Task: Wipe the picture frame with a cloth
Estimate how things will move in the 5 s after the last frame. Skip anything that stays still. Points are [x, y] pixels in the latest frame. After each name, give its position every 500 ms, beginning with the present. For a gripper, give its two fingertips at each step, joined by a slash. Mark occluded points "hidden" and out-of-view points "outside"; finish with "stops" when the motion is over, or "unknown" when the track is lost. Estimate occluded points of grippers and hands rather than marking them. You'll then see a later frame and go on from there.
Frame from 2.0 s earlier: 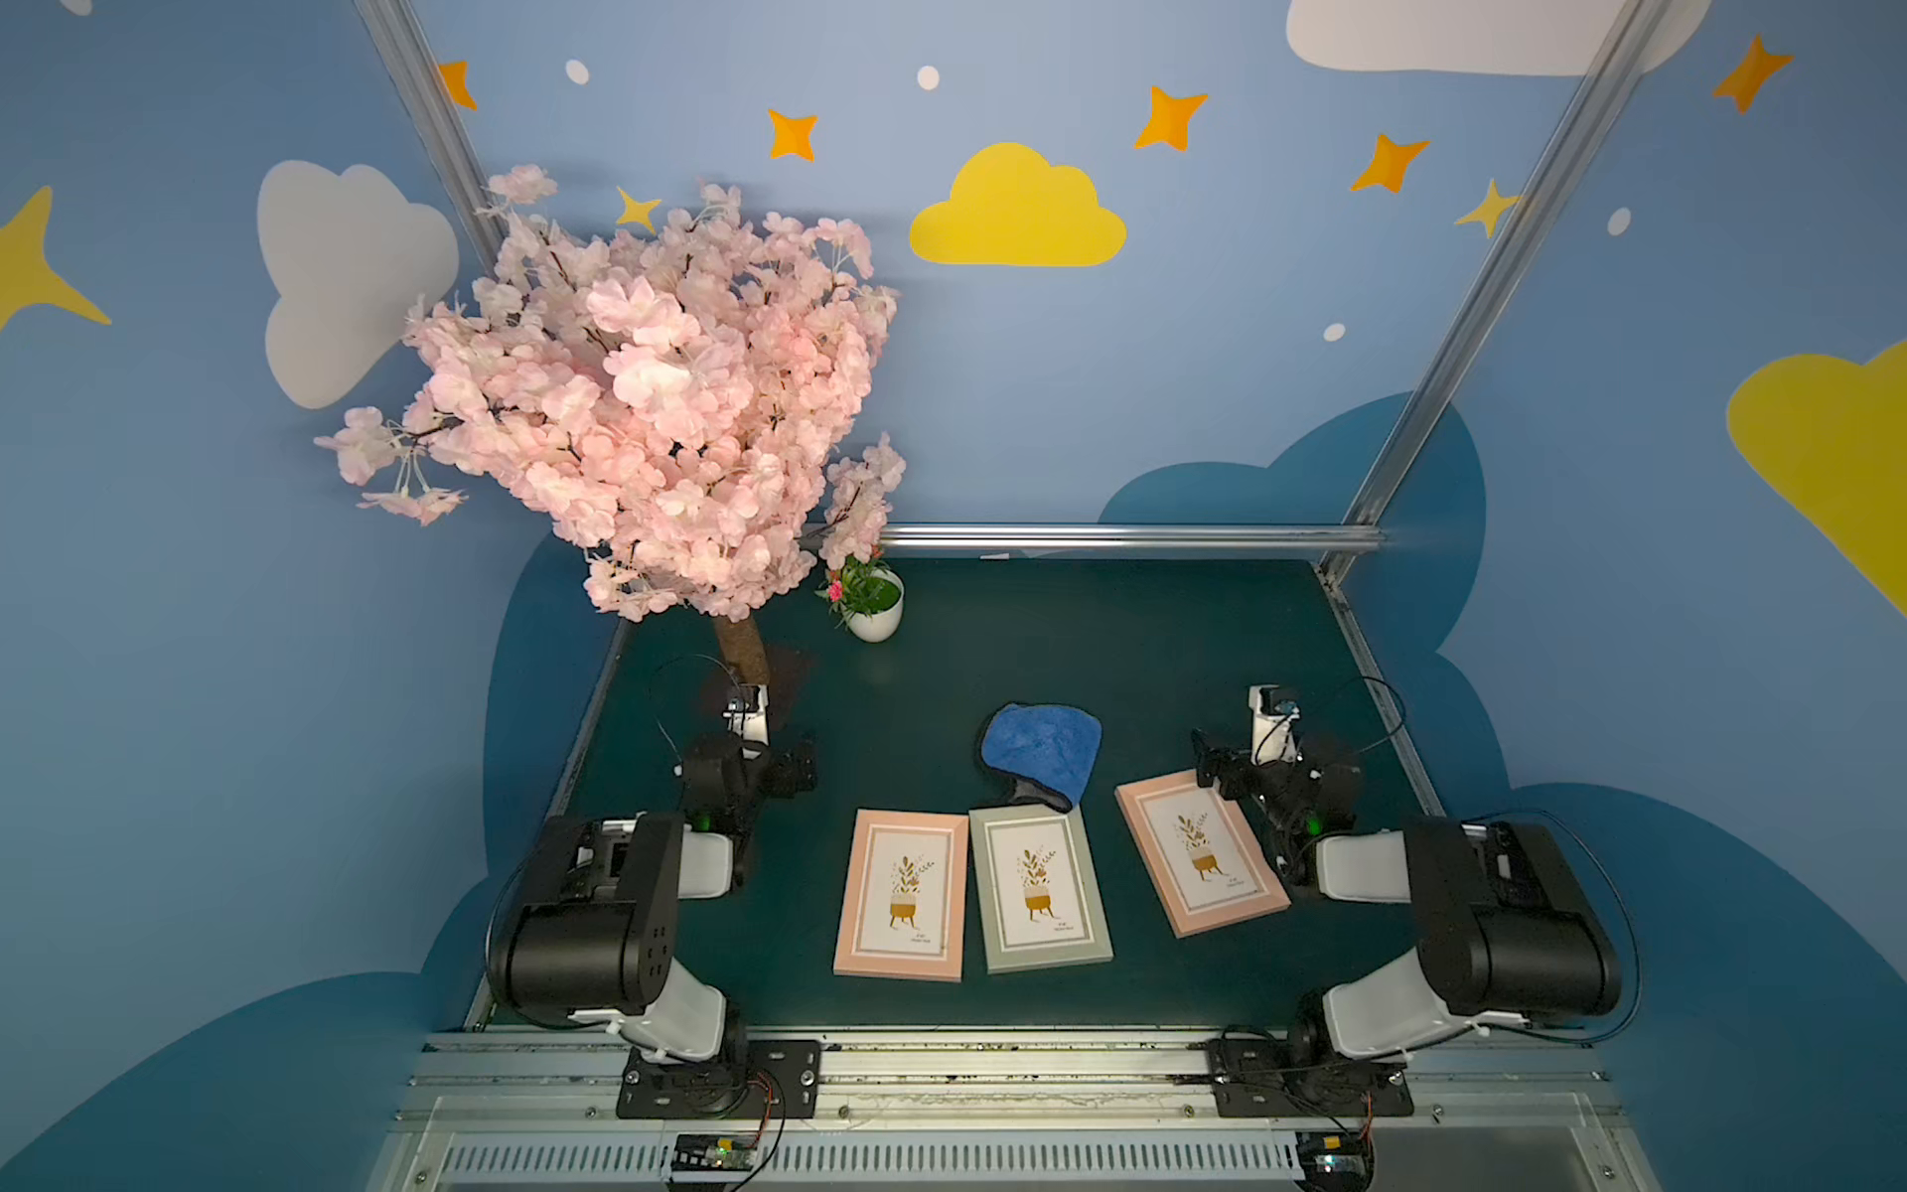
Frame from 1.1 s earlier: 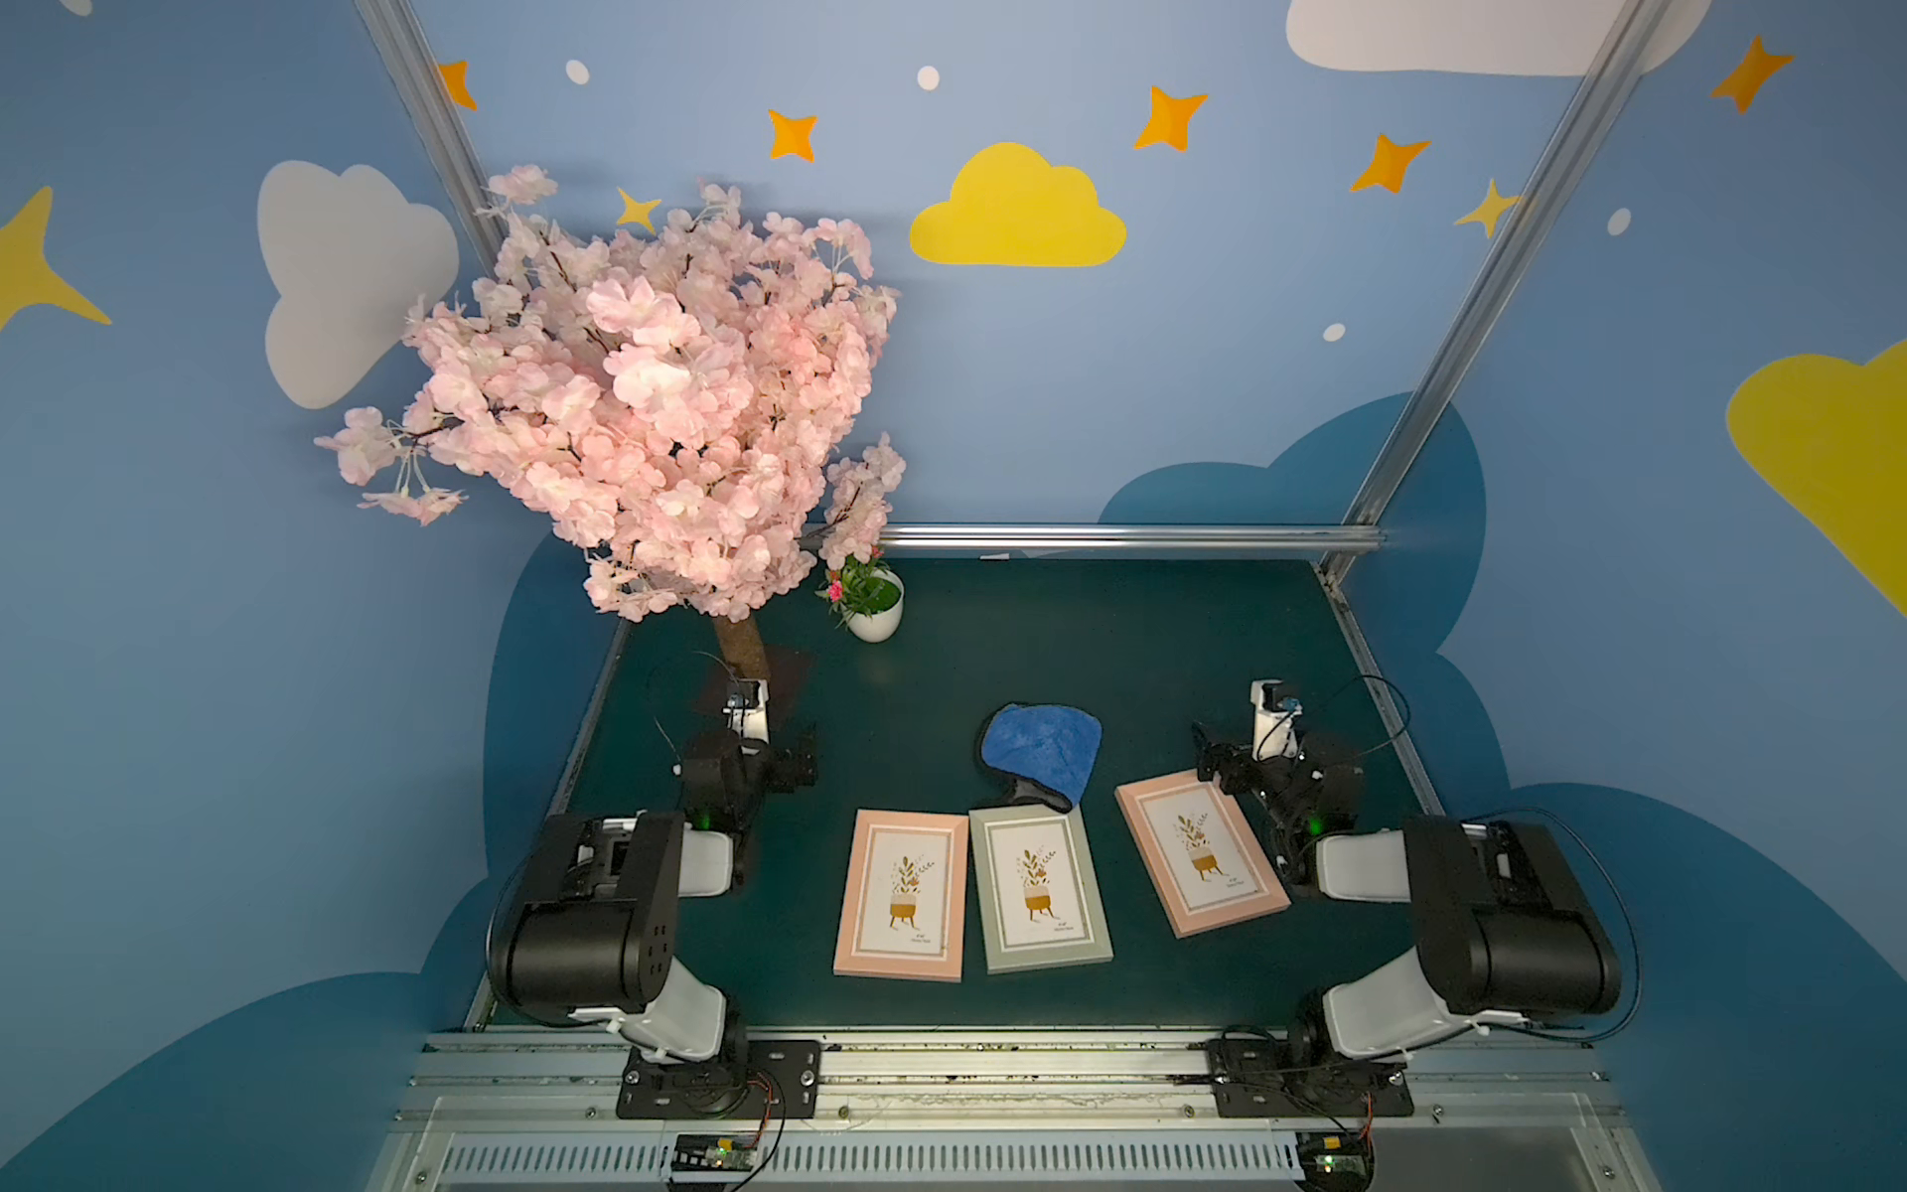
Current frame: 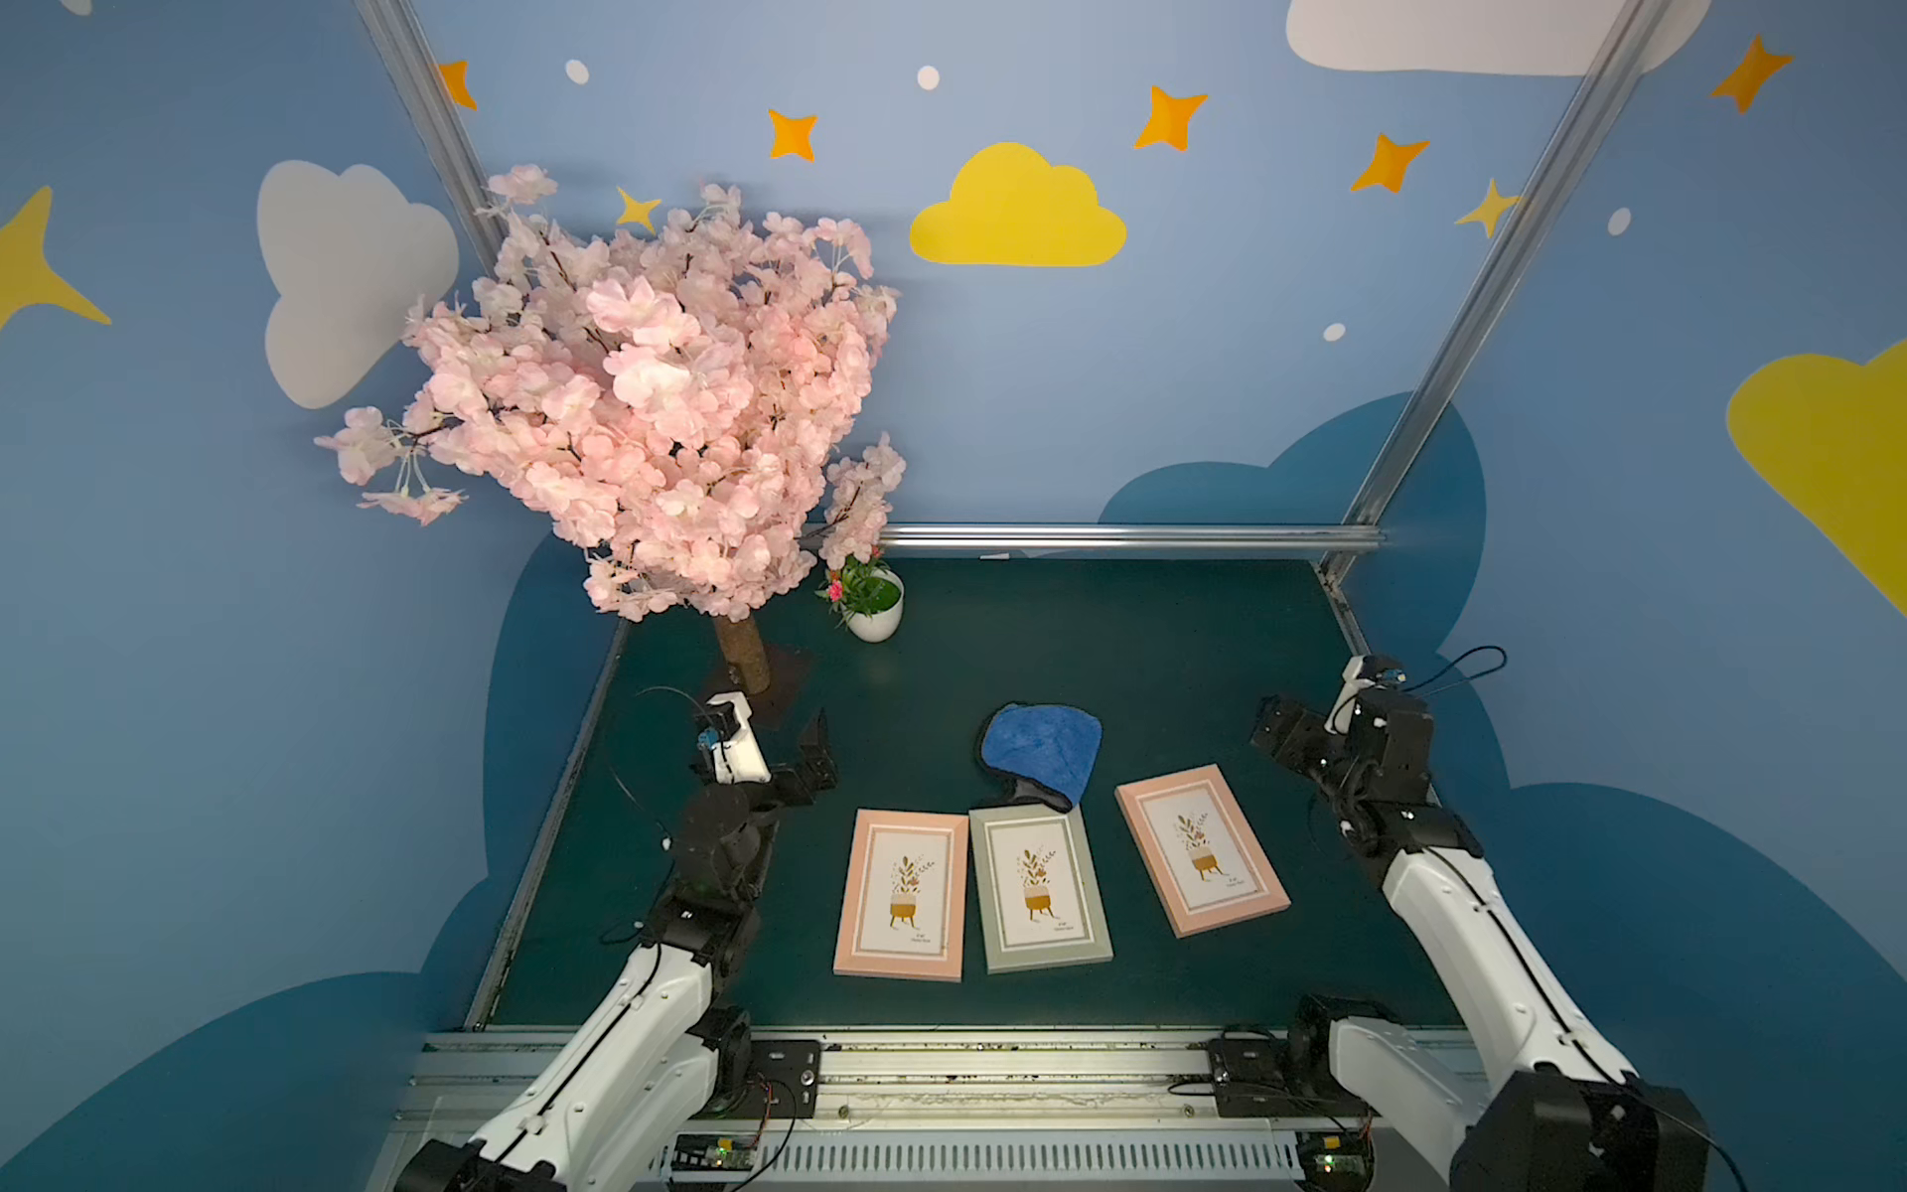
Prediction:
blue cloth: [1040, 754] [1040, 754] [1040, 754] [1040, 754] [1040, 754] [1041, 747] [1012, 747] [936, 852] [923, 862] [910, 873] [916, 899]
robot's left gripper: [744, 713]/[821, 710] [768, 735]/[833, 714] [820, 805]/[886, 787] [829, 853]/[890, 833] [833, 872]/[891, 852] [834, 887]/[887, 868] [846, 891]/[878, 880] [849, 908]/[863, 902] stops
robot's right gripper: [1261, 699]/[1328, 728] [1196, 708]/[1257, 732] [1065, 736]/[1130, 744] [1010, 730]/[1070, 735] [1015, 746]/[1059, 748] [1039, 750]/[1039, 750] [1023, 733]/[1024, 733] [947, 837]/[948, 836] [938, 846]/[938, 846] [923, 855]/[923, 855] [923, 901]/[923, 900]

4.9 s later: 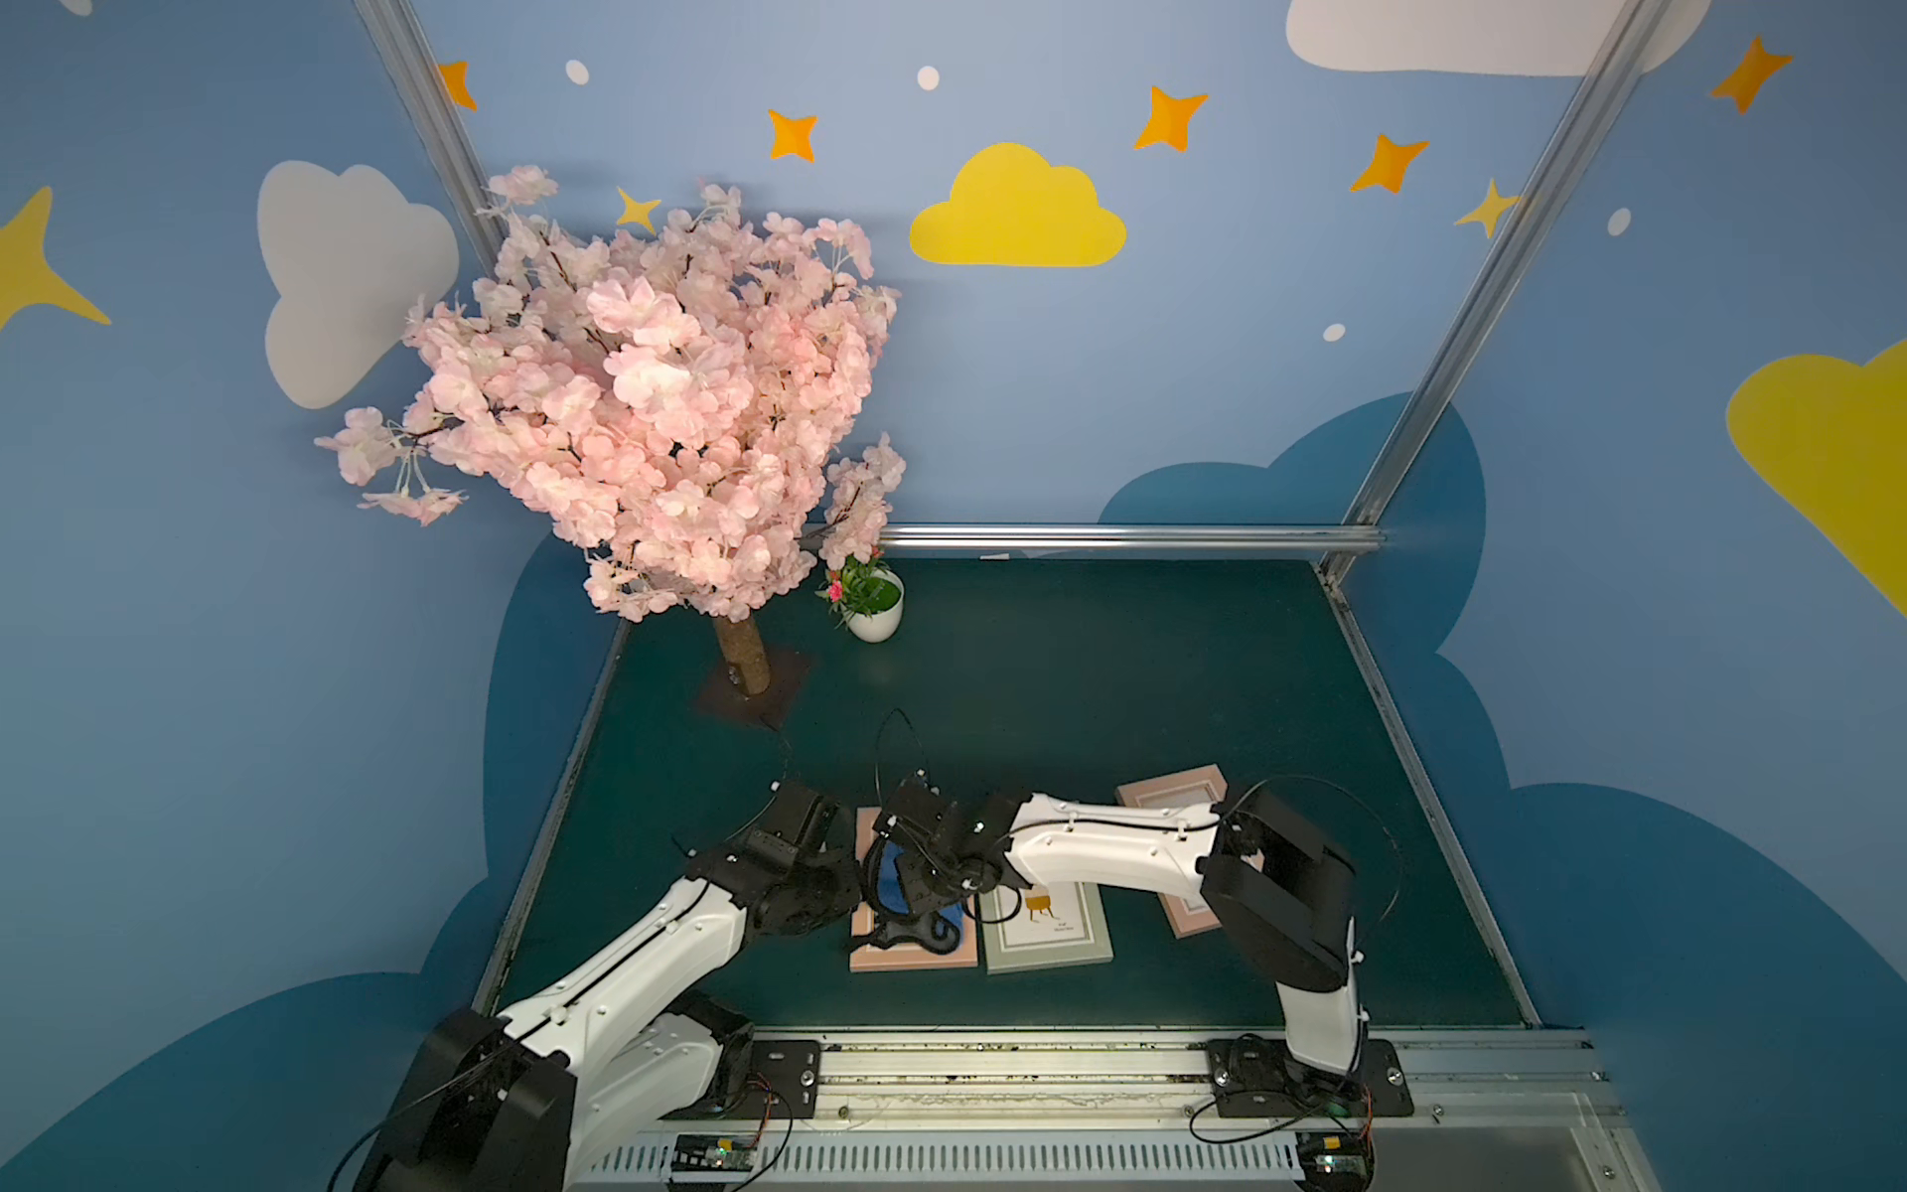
robot's right gripper: [924, 887]/[925, 887] [921, 925]/[922, 924] [911, 867]/[912, 867] [907, 861]/[908, 860] [926, 927]/[926, 926] [933, 913]/[934, 913] [925, 843]/[926, 842] [927, 882]/[928, 881] [943, 934]/[943, 933] [935, 889]/[936, 888] [922, 848]/[923, 847]

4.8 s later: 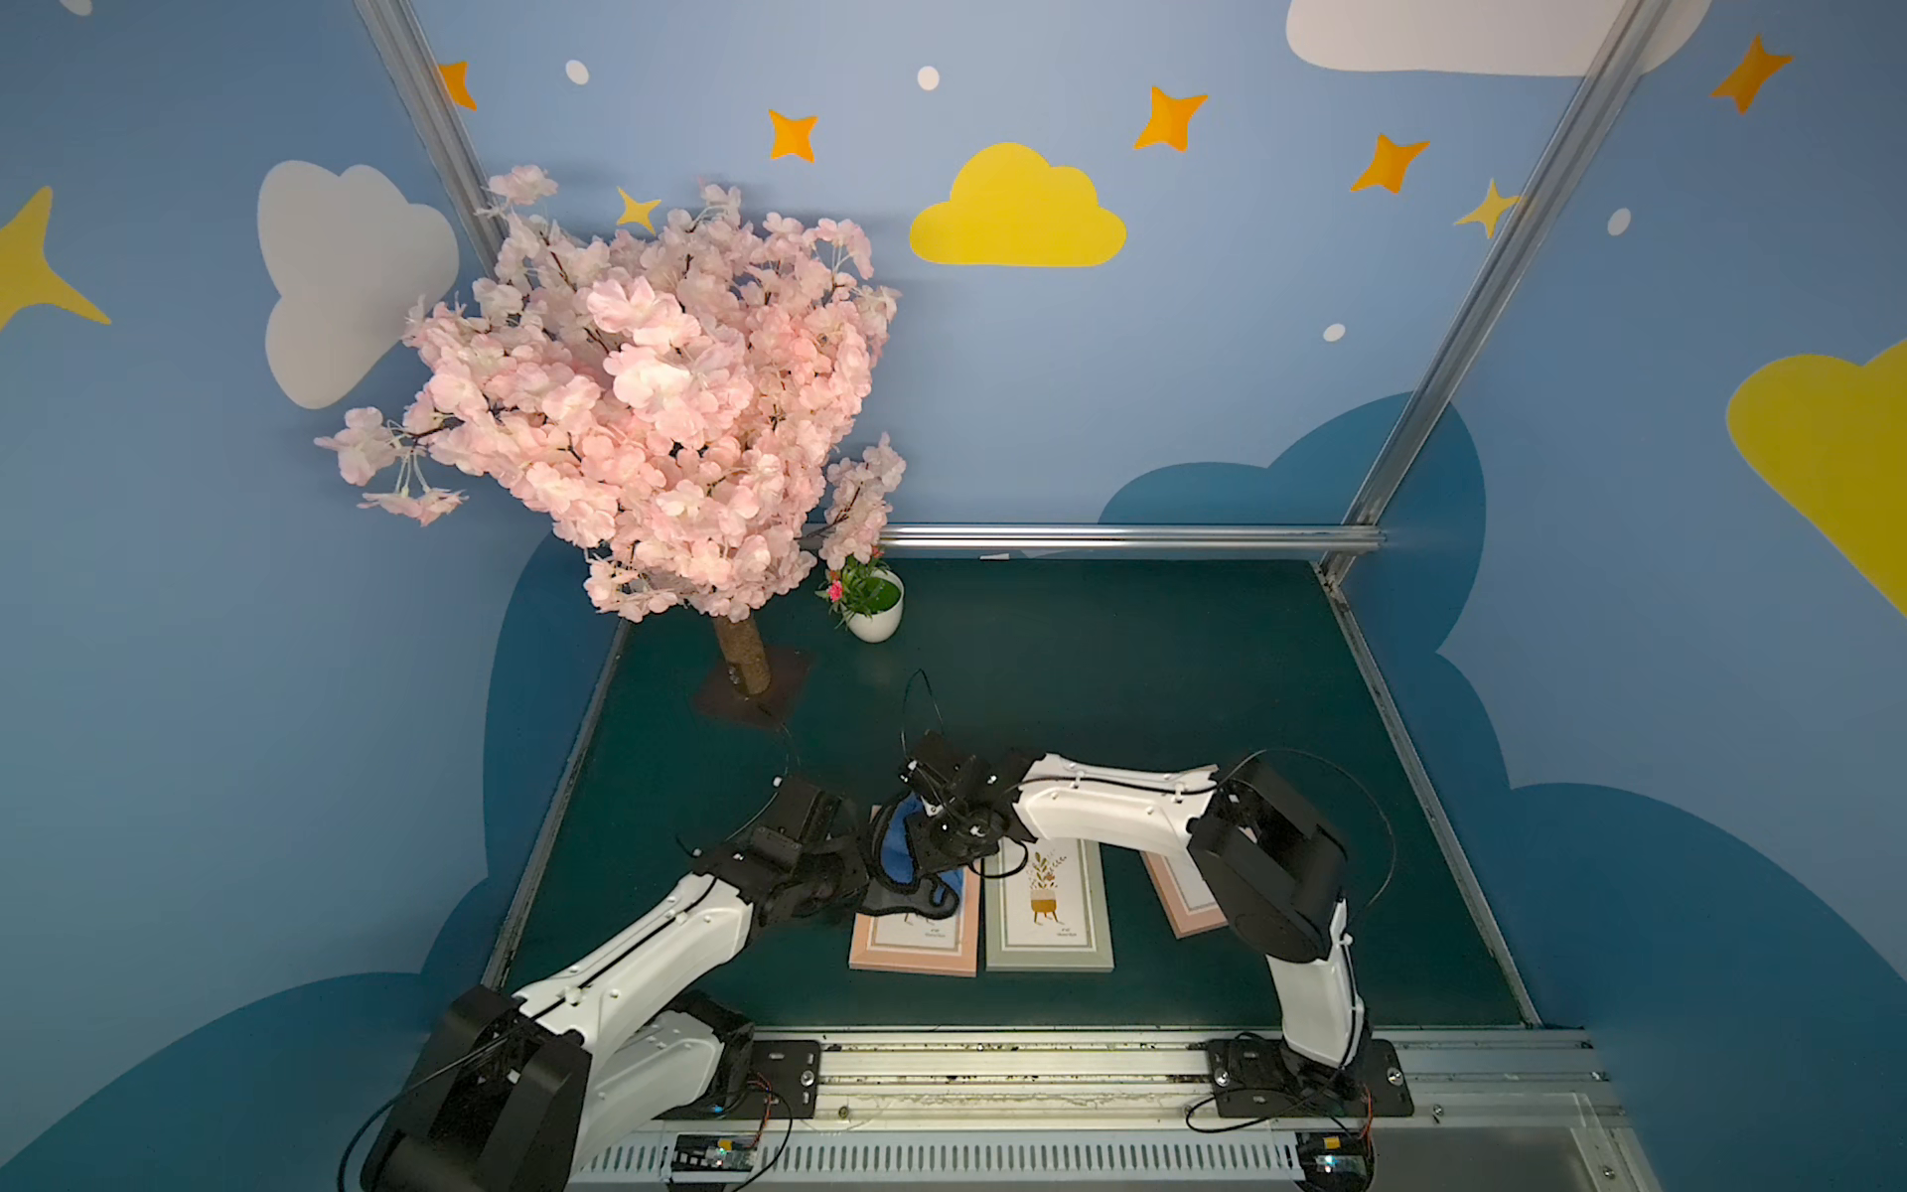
blue cloth: [912, 852] [908, 863] [902, 905] [896, 923] [903, 880] [913, 849] [917, 901] [918, 915] [918, 887] [918, 846] [926, 920]
robot's right gripper: [926, 855]/[926, 855] [918, 853]/[919, 853] [903, 911]/[904, 910] [903, 932]/[904, 932] [905, 883]/[905, 883] [923, 845]/[924, 845] [924, 901]/[925, 901] [931, 920]/[931, 919] [931, 861]/[932, 860] [930, 842]/[931, 842] [941, 916]/[942, 915]

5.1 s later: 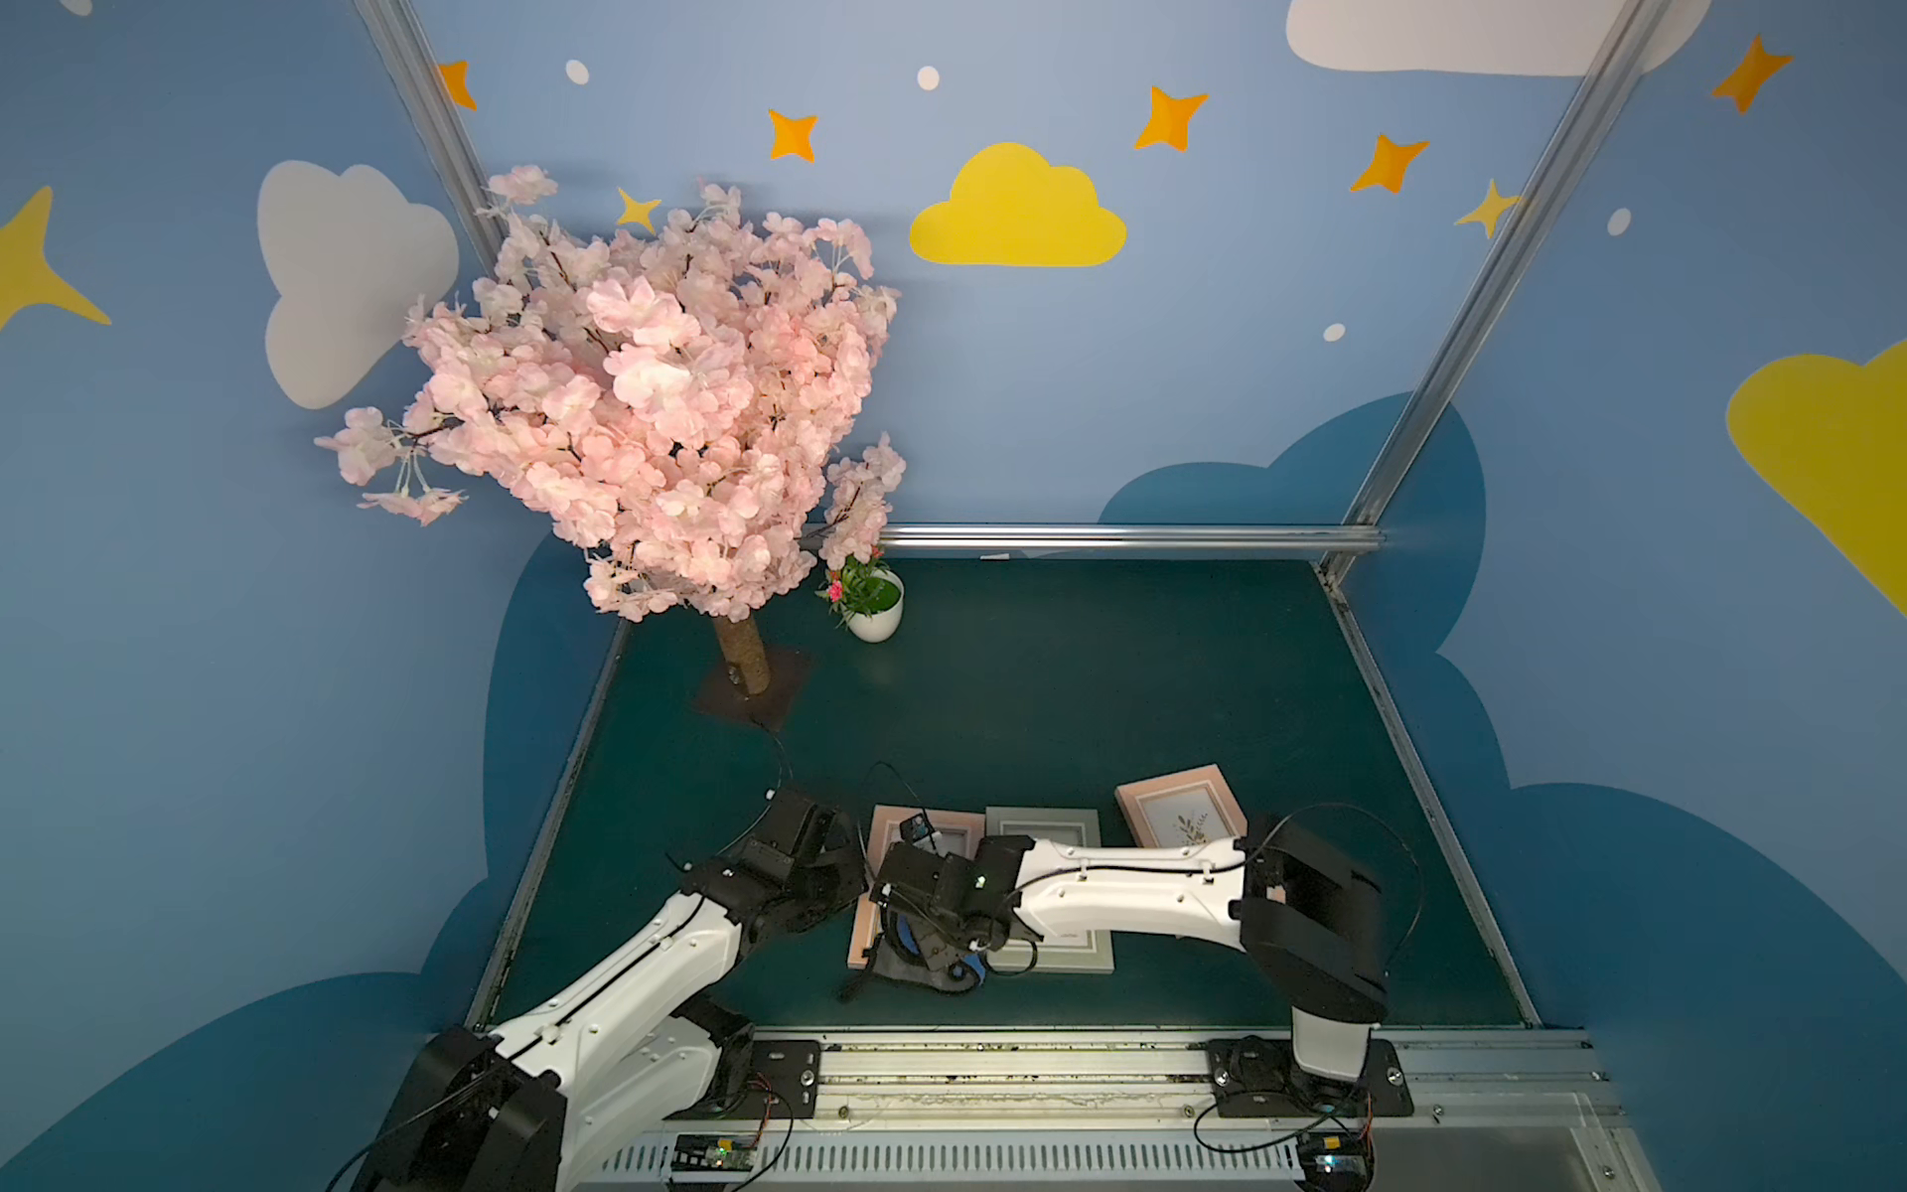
blue cloth: [927, 939] [938, 947] [933, 870] [933, 848] [927, 915] [927, 884] [927, 853] [977, 858] [990, 835] [991, 803] [986, 786]
robot's left gripper: [863, 884]/[863, 884] [863, 884]/[863, 884] [862, 884]/[863, 884] [862, 890]/[864, 889] [862, 891]/[865, 890] [862, 892]/[865, 890] [862, 892]/[865, 890] [837, 919]/[874, 903] [898, 807]/[933, 792] [971, 805]/[1001, 794] [975, 788]/[994, 771]
robot's right gripper: [946, 928]/[947, 928] [957, 933]/[958, 932] [946, 864]/[947, 863] [945, 847]/[946, 847] [943, 922]/[944, 921] [943, 919]/[944, 918] [937, 848]/[938, 848] [985, 862]/[986, 862] [1046, 807]/[1046, 807] [1009, 788]/[1009, 788] [992, 788]/[993, 788]

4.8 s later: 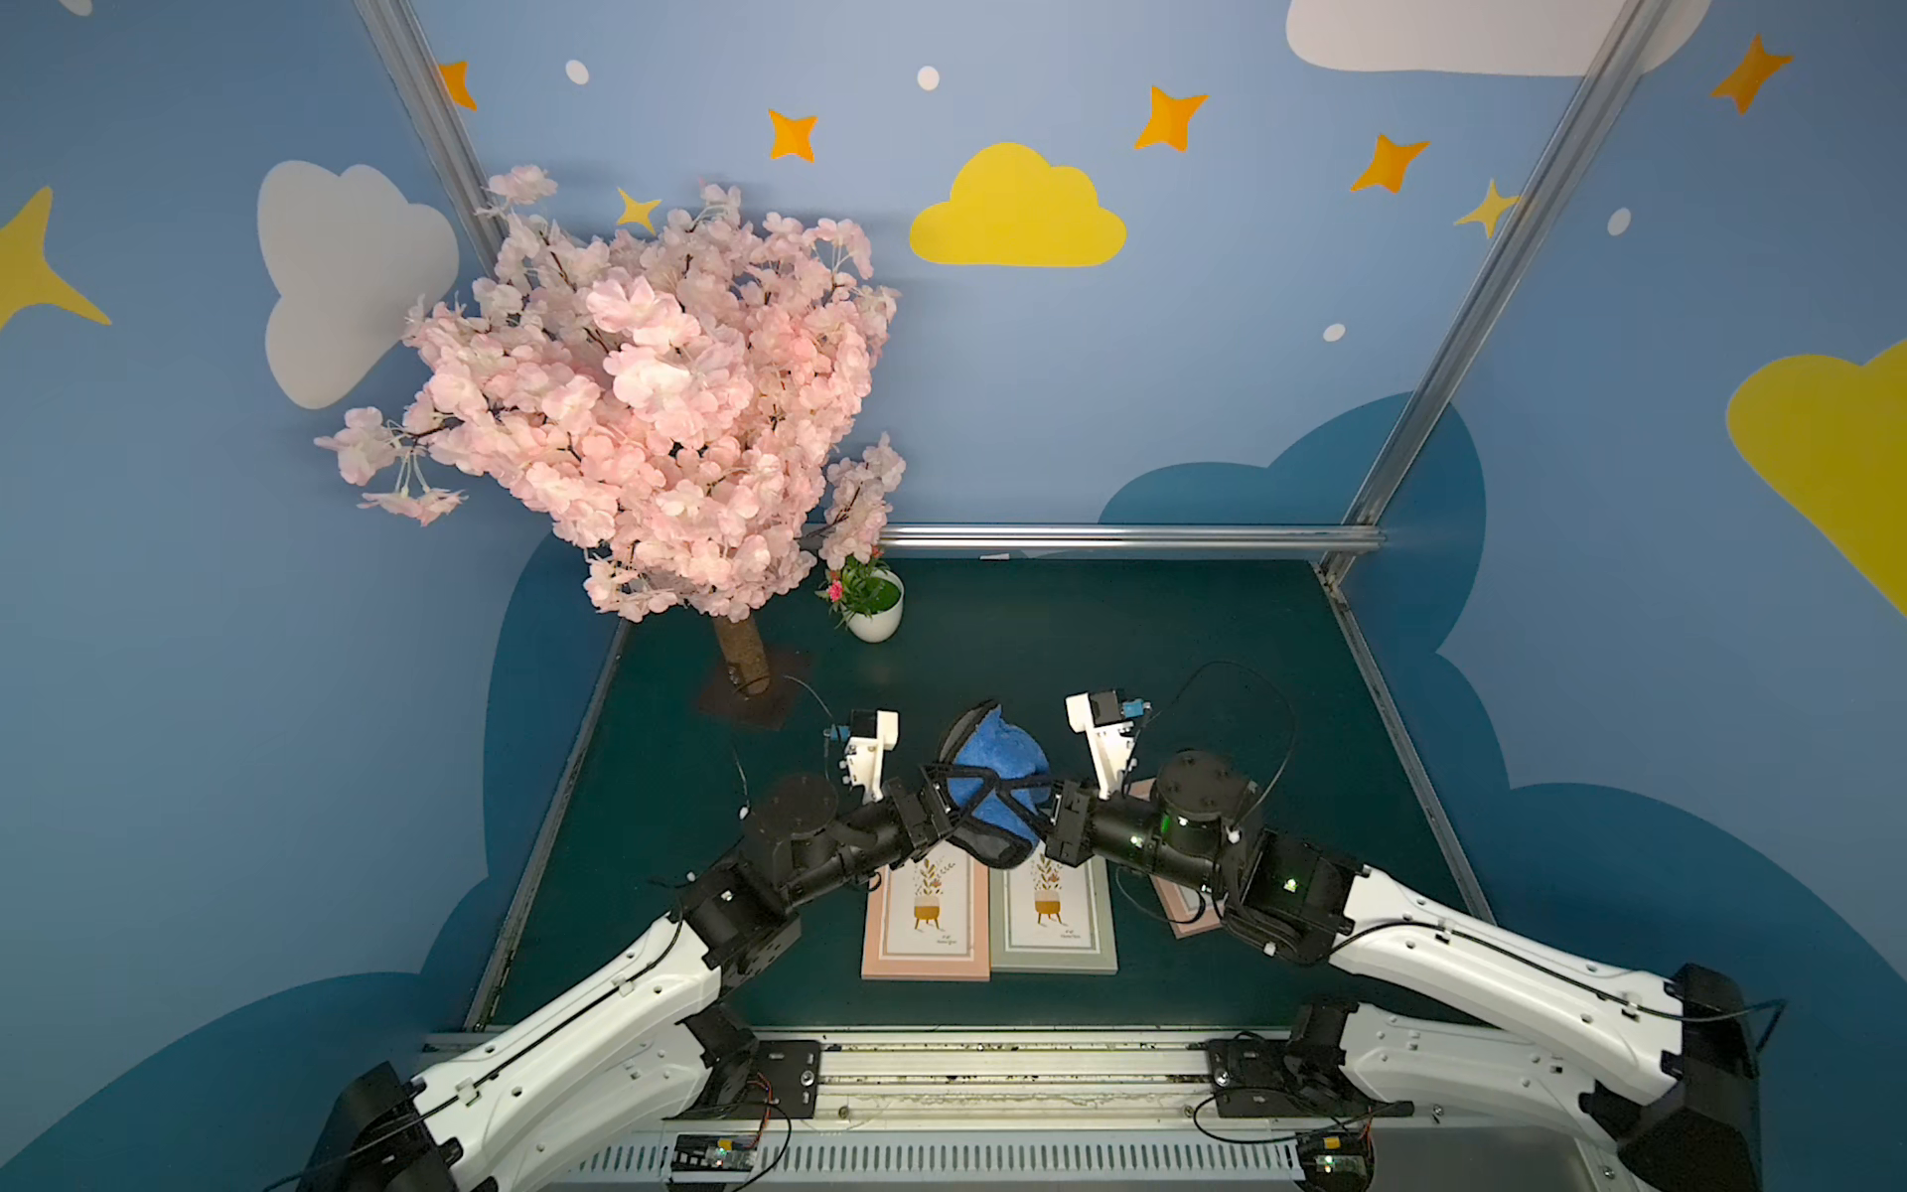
blue cloth: [992, 784] [977, 790] [956, 796] [935, 817] [933, 840] [929, 864] [922, 889] [908, 934] [906, 932] [921, 872] [912, 896]
robot's left gripper: [969, 797]/[997, 779] [984, 778]/[992, 769] [957, 785]/[958, 784] [919, 832]/[921, 832] [933, 846]/[935, 846] [929, 846]/[931, 846] [925, 864]/[927, 864] [911, 925]/[913, 925] [909, 929]/[912, 929] [917, 861]/[919, 860] [913, 870]/[915, 870]
robot's right gripper: [998, 787]/[998, 787] [989, 791]/[989, 790] [981, 806]/[1010, 796] [1009, 869]/[1037, 854] [979, 913]/[997, 904] [966, 942]/[967, 942] [969, 930]/[969, 930] [969, 924]/[969, 924] [969, 924]/[969, 924] stops

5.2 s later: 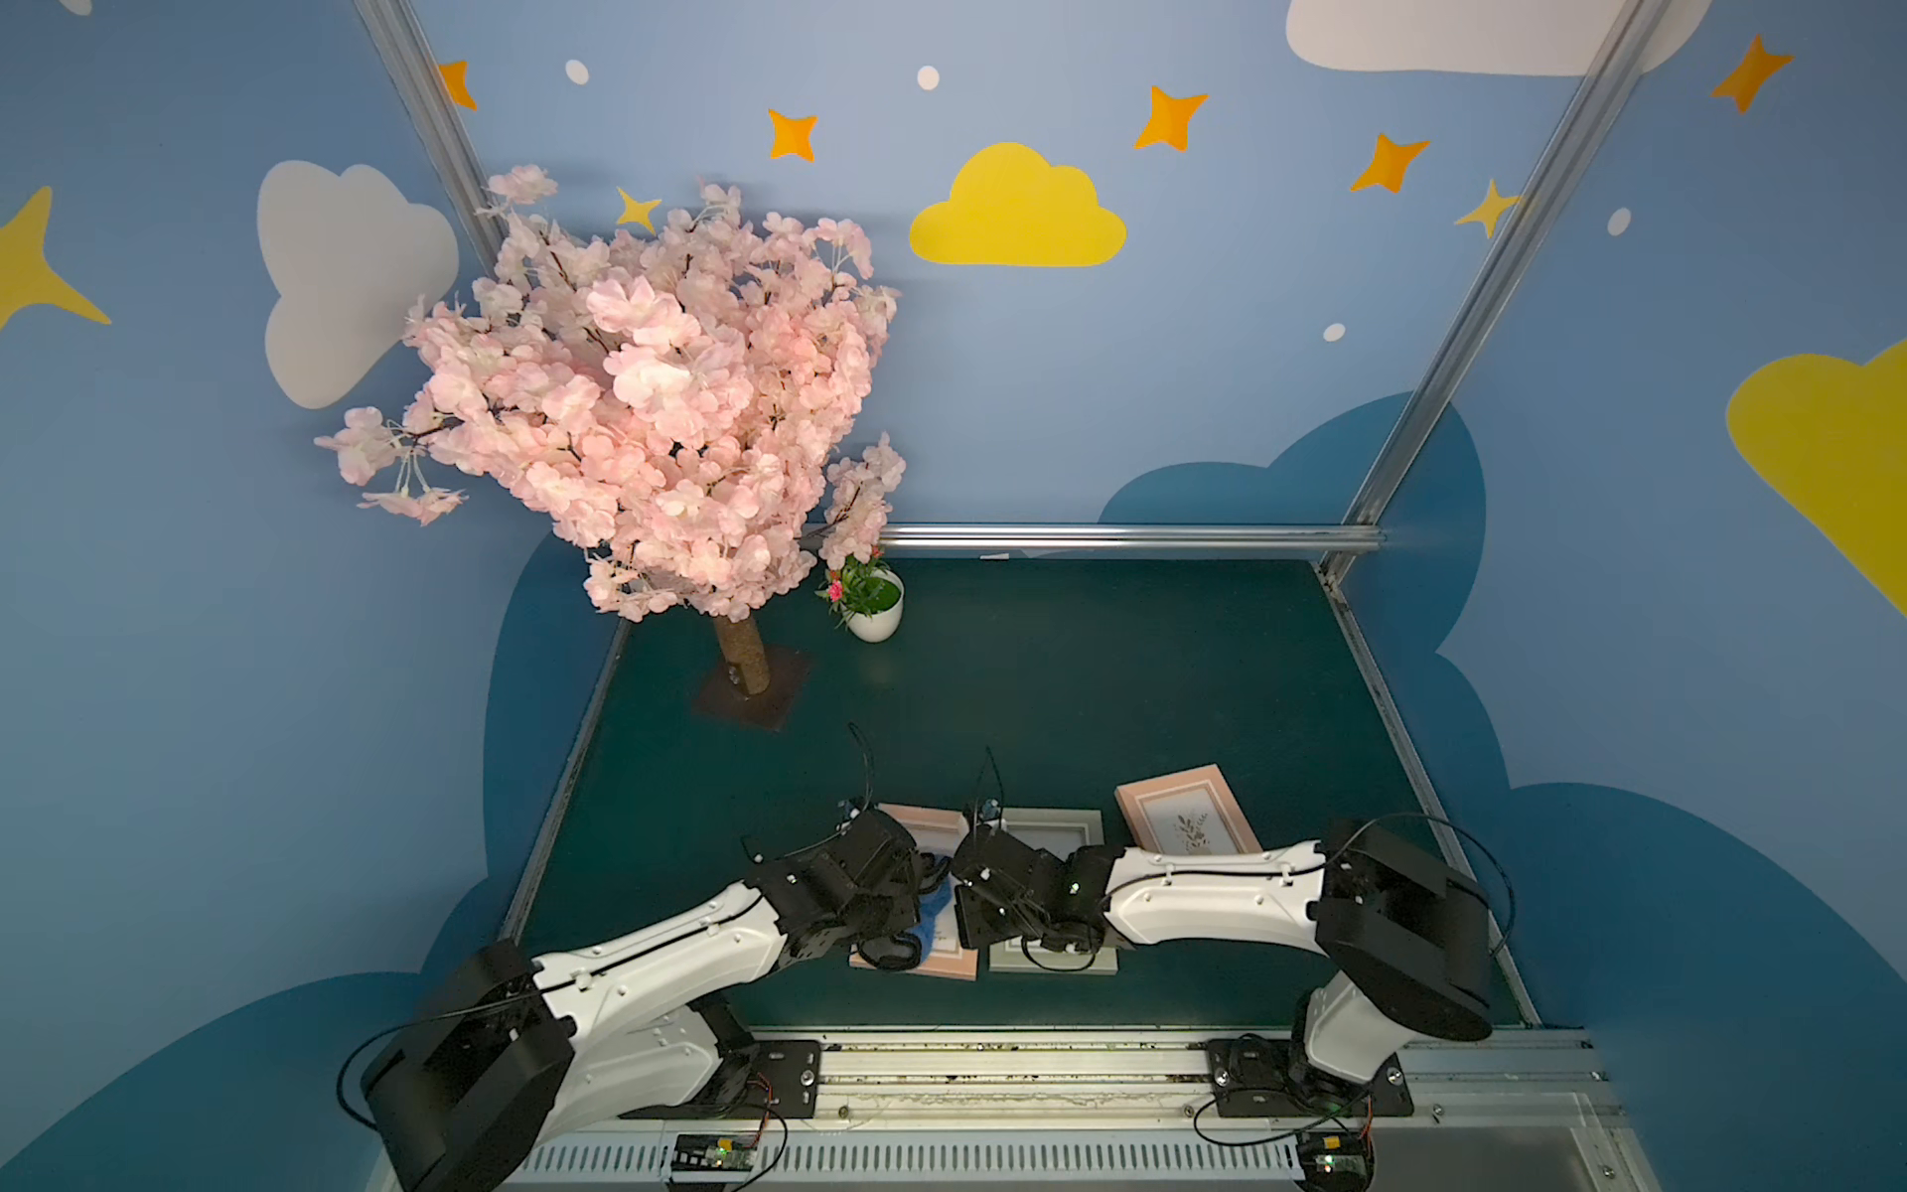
blue cloth: [906, 915] [913, 898] [921, 881] [922, 880] [900, 936] [889, 945] [909, 907] [917, 884] [899, 926] [890, 935] [895, 895]
robot's left gripper: [908, 904]/[911, 904] [902, 934]/[904, 934] [920, 882]/[922, 882] [925, 863]/[927, 862] [904, 933]/[906, 933] [891, 940]/[893, 940] [913, 890]/[915, 889] [924, 864]/[926, 863] [905, 926]/[907, 926] [896, 938]/[898, 938] [895, 885]/[897, 884]

